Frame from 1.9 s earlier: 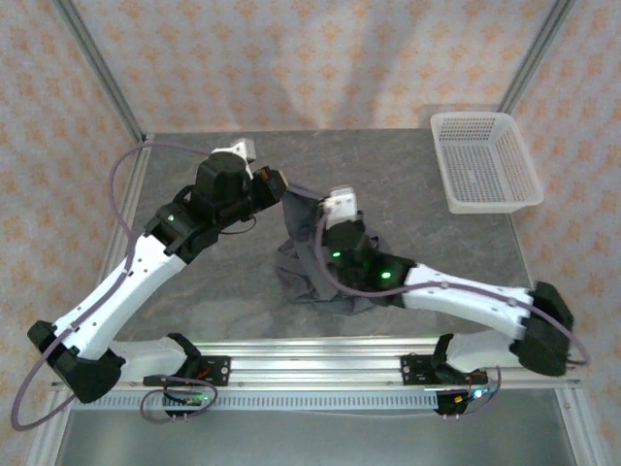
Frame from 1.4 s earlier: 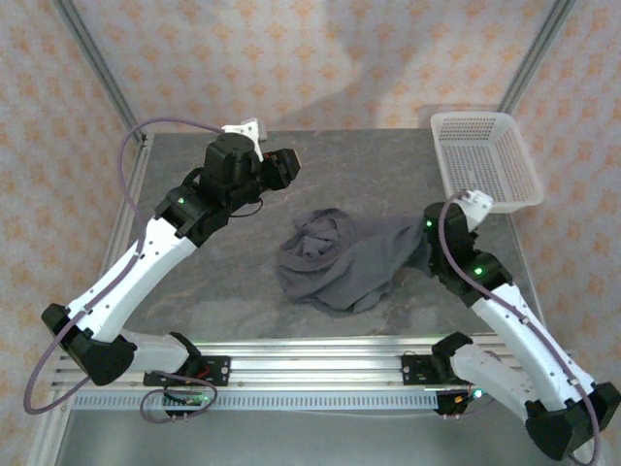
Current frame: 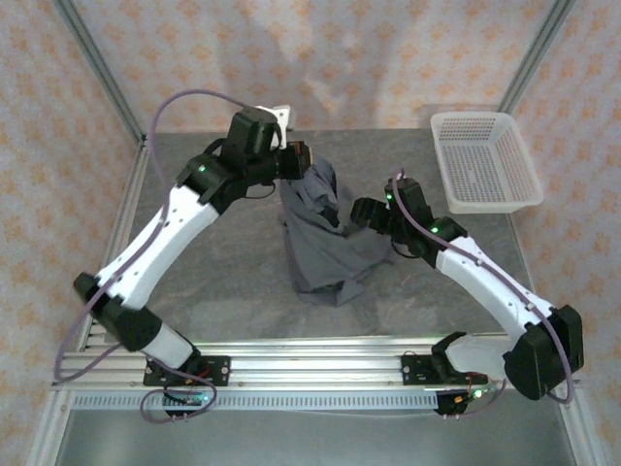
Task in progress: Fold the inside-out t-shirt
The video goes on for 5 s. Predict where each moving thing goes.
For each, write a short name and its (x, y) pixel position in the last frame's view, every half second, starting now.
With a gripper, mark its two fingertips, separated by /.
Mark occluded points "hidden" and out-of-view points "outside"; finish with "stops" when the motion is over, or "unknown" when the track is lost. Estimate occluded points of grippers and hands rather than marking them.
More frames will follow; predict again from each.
dark gray t-shirt: (328, 238) (313, 256) (311, 260) (311, 257) (310, 246) (310, 243) stops
robot's left gripper: (309, 156)/(309, 156) (286, 259)/(307, 275) (279, 248)/(301, 247) (302, 271)/(302, 271) (301, 227)/(301, 227) (295, 199)/(295, 199) (253, 199)/(272, 194) (270, 241)/(288, 241) (282, 198)/(282, 198) (284, 205)/(284, 205) (289, 220)/(289, 220)
robot's right gripper: (358, 209)/(386, 217) (374, 211)/(400, 218) (315, 258)/(335, 253) (324, 262)/(324, 262) (343, 243)/(354, 242) (279, 244)/(302, 231) (298, 234)/(299, 234) (295, 236)/(296, 236) (321, 256)/(327, 254) (325, 234)/(347, 217) (294, 239)/(301, 216)

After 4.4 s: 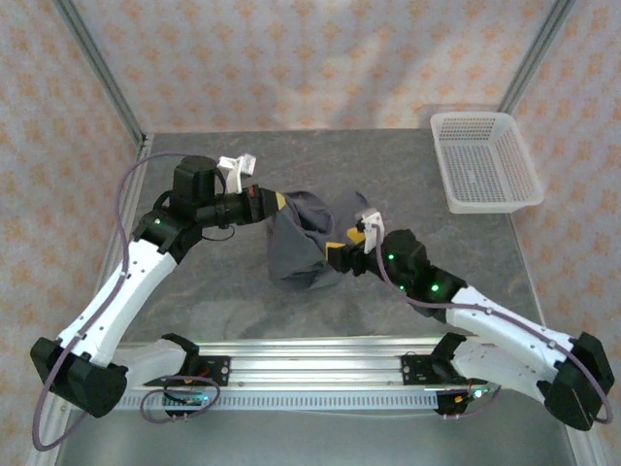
robot's left gripper: (283, 200)/(283, 200) (291, 218)/(291, 218) (275, 217)/(275, 217) (245, 225)/(261, 223) (285, 234)/(295, 235) (297, 230)/(304, 230) (290, 210)/(290, 210) (301, 211)/(301, 211) (299, 213)/(299, 213) (271, 216)/(279, 215) (258, 226)/(273, 231)
robot's right gripper: (328, 245)/(347, 233) (298, 230)/(309, 205) (306, 235)/(306, 235) (306, 211)/(306, 211) (303, 211)/(303, 211) (303, 210)/(303, 210) (315, 212)/(316, 211) (318, 237)/(331, 226) (311, 224)/(311, 224) (306, 224)/(306, 224) (304, 222)/(304, 222)

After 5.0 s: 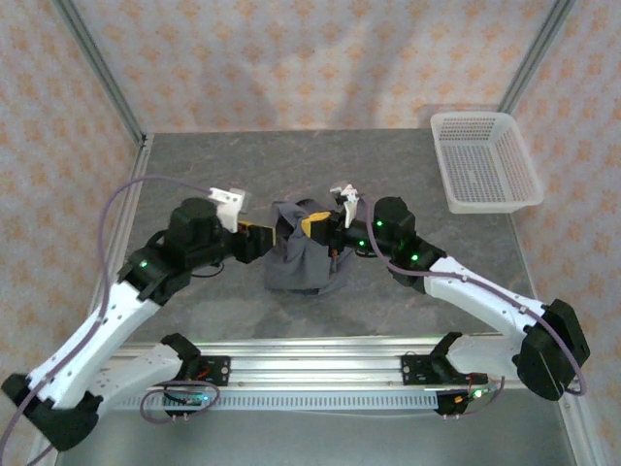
robot's left gripper: (259, 226)/(274, 231) (271, 212)/(273, 212) (283, 196)/(284, 196) (288, 208)/(288, 208) (272, 212)/(274, 212) (245, 218)/(265, 219) (276, 226)/(295, 224) (278, 230)/(293, 231) (277, 215)/(277, 215) (285, 218)/(285, 218) (285, 216)/(285, 216)
robot's right gripper: (304, 222)/(304, 222) (303, 222)/(303, 222) (309, 243)/(319, 233) (280, 217)/(301, 198) (286, 225)/(287, 225) (311, 208)/(311, 208) (311, 207)/(311, 207) (313, 207)/(313, 207) (324, 217)/(333, 216) (310, 232)/(327, 218) (334, 209)/(348, 202)

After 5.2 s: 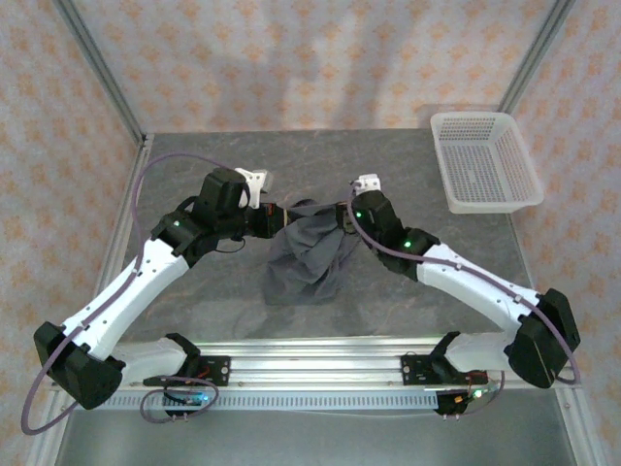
dark gray t-shirt: (311, 249) (311, 249) (310, 249) (310, 249) (310, 248) (310, 247) (310, 247) (310, 247) (311, 244) (316, 233) (311, 232)
robot's left gripper: (285, 216)/(285, 216) (268, 225)/(269, 225) (253, 206)/(276, 208) (278, 219)/(300, 227) (289, 210)/(289, 210) (302, 192)/(302, 192) (304, 196)/(304, 196) (303, 197)/(304, 197) (284, 195)/(299, 194) (263, 254)/(288, 262) (282, 268)/(294, 271)
robot's right gripper: (343, 205)/(359, 203) (311, 210)/(311, 210) (324, 202)/(324, 202) (319, 205)/(319, 205) (323, 214)/(326, 214) (335, 234)/(355, 226) (312, 226)/(330, 208) (286, 237)/(299, 224) (295, 207)/(295, 207) (316, 160)/(316, 160) (322, 166)/(322, 166)

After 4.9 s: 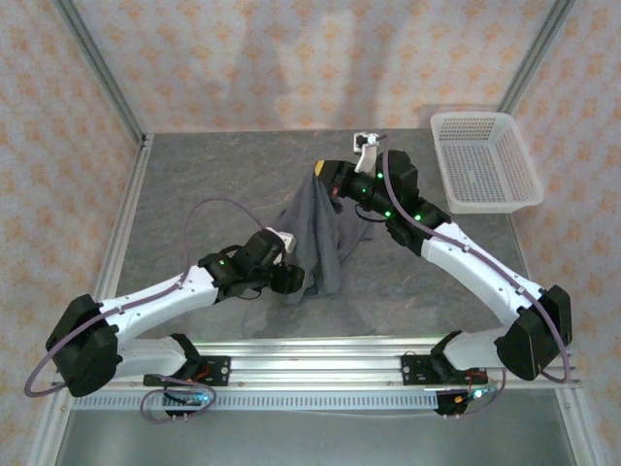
dark gray t-shirt: (318, 237) (283, 215) (257, 152) (288, 227) (303, 244) (313, 234) (324, 224) (329, 220) (330, 219) (331, 218) (316, 184)
robot's left gripper: (283, 271)/(300, 276) (218, 139)/(218, 139) (203, 47)/(203, 47) (270, 124)/(294, 123) (260, 258)/(285, 263) (287, 252)/(287, 252) (278, 190)/(300, 193) (260, 273)/(278, 269) (293, 278)/(313, 271) (271, 273)/(272, 273) (177, 159)/(177, 159)
robot's right gripper: (318, 165)/(318, 165) (334, 159)/(334, 159) (395, 120)/(395, 120) (397, 156)/(397, 156) (404, 183)/(404, 183) (406, 183)/(406, 183) (427, 191)/(427, 191) (424, 195)/(424, 195) (425, 195)/(425, 195) (430, 194)/(430, 194) (496, 96)/(496, 96)

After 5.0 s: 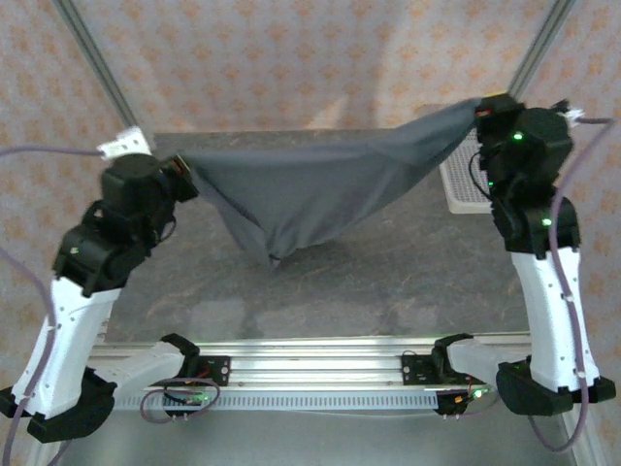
dark gray t-shirt: (316, 184) (367, 199) (364, 257) (365, 256) (365, 255) (365, 254) (354, 225) (323, 125) (335, 146) (342, 120) (338, 89)
robot's left gripper: (178, 162)/(178, 162) (204, 138)/(204, 138) (244, 209)/(253, 204) (234, 201)/(244, 196) (256, 224)/(263, 221) (261, 215)/(261, 215) (230, 162)/(230, 162) (109, 62)/(109, 62) (116, 54)/(116, 54) (167, 61)/(167, 61) (57, 38)/(57, 38)
robot's right gripper: (494, 98)/(494, 98) (552, 61)/(552, 61) (419, 173)/(419, 173) (420, 163)/(420, 163) (418, 163)/(418, 163) (418, 164)/(418, 164) (435, 126)/(435, 126) (572, 28)/(572, 28) (582, 3)/(582, 3) outside outside

